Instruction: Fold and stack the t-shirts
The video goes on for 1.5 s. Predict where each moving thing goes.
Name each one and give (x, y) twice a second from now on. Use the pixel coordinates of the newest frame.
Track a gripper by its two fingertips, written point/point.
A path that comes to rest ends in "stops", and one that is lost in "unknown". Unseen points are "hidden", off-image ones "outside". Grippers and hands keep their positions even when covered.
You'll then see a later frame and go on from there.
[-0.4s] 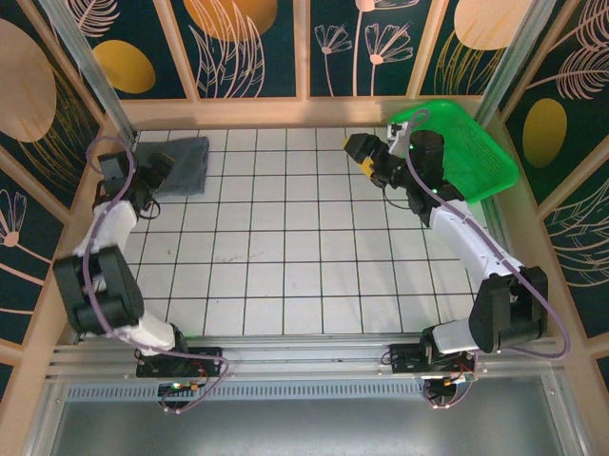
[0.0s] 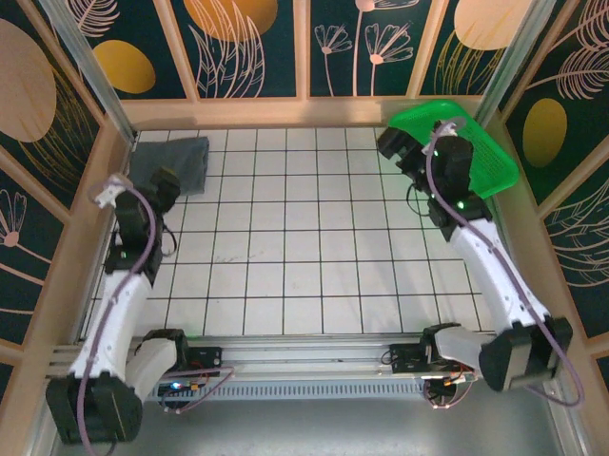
robot's left gripper: (140, 200)/(162, 173) (146, 237)/(177, 221) (151, 217)/(184, 206) (154, 214)/(187, 205)
robot's right gripper: (385, 135)/(409, 152) (413, 221)/(447, 228) (413, 209)/(446, 215) (414, 205)/(447, 211)

